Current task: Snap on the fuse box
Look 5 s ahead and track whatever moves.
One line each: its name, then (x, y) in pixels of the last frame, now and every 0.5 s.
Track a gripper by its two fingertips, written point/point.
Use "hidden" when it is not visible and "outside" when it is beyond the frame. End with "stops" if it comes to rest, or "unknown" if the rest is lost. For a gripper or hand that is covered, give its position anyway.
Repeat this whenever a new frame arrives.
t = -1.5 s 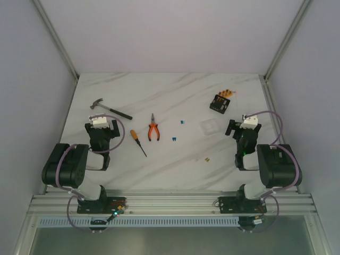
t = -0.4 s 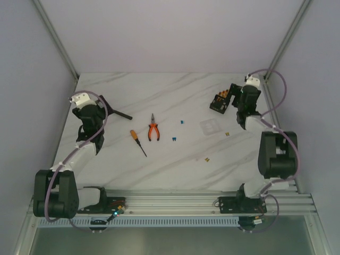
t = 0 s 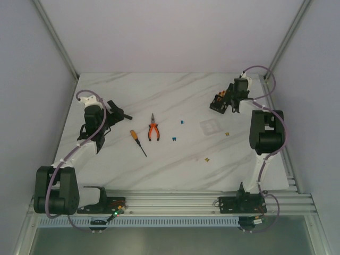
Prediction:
black fuse box: (220, 104) (215, 106) (210, 108) (198, 121) (178, 154) (169, 159) stops
robot's left gripper: (108, 117)/(122, 110) (114, 117)/(127, 112) (119, 118)/(133, 113) (133, 125)/(146, 121) (139, 141)/(151, 138) (139, 145)/(151, 143) (139, 146)/(151, 143) (139, 147)/(151, 144) stops
robot's right gripper: (227, 98)/(236, 102) (229, 102)/(232, 104) (229, 104)/(229, 104) (204, 114)/(204, 114) (182, 145)/(182, 145) (174, 151)/(177, 150) (184, 148)/(193, 147) (199, 155)/(209, 158) (203, 158)/(210, 161) (200, 155)/(204, 157) (194, 149)/(200, 150)

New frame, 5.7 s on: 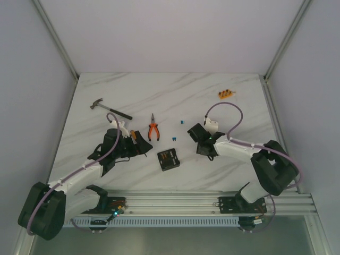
small yellow blade fuse: hidden (205, 153) (204, 154) (202, 156) (201, 157) (201, 157) (200, 158) (200, 158) (200, 158) (199, 158) (196, 155)
robot's right gripper: (203, 151)/(210, 152) (199, 147)/(208, 146) (195, 150)/(205, 149) (194, 156)/(204, 155) (197, 157)/(205, 156) (197, 155)/(203, 155) stops

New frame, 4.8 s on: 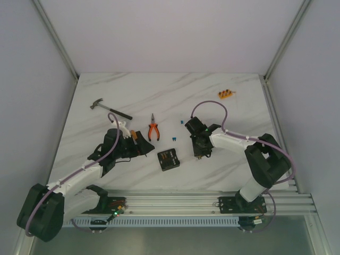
small yellow blade fuse: (199, 158) (193, 151) hidden hidden hidden hidden (165, 136) (165, 138) (170, 141) stops
robot's left gripper: (142, 150)/(154, 147) (147, 143)/(158, 142) (157, 138)/(166, 140) (164, 140)/(170, 141) (167, 138)/(171, 139) (169, 138)/(169, 138) (163, 135)/(163, 135) (164, 138)/(164, 138) (169, 142)/(169, 142) stops
robot's right gripper: (198, 156)/(201, 155) (192, 149)/(195, 149) (176, 138)/(179, 138) (171, 133)/(174, 134) (169, 135)/(172, 136) (169, 135)/(172, 136) (171, 132)/(180, 130) (173, 139)/(177, 132) (172, 144)/(172, 139) (171, 145)/(171, 143) (171, 146)/(171, 144)

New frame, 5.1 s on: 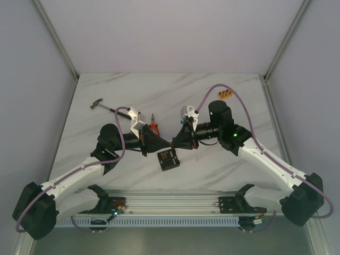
robot's left gripper: (171, 144)/(171, 144) (171, 143)/(171, 143) (154, 137)/(161, 140) (149, 154)/(156, 153) (153, 158)/(156, 157) (156, 161)/(158, 160) (157, 160)/(159, 159) stops
robot's right gripper: (171, 146)/(171, 144) (171, 144)/(171, 143) (169, 145)/(170, 145) (169, 153)/(170, 153) (169, 155)/(170, 155) stops

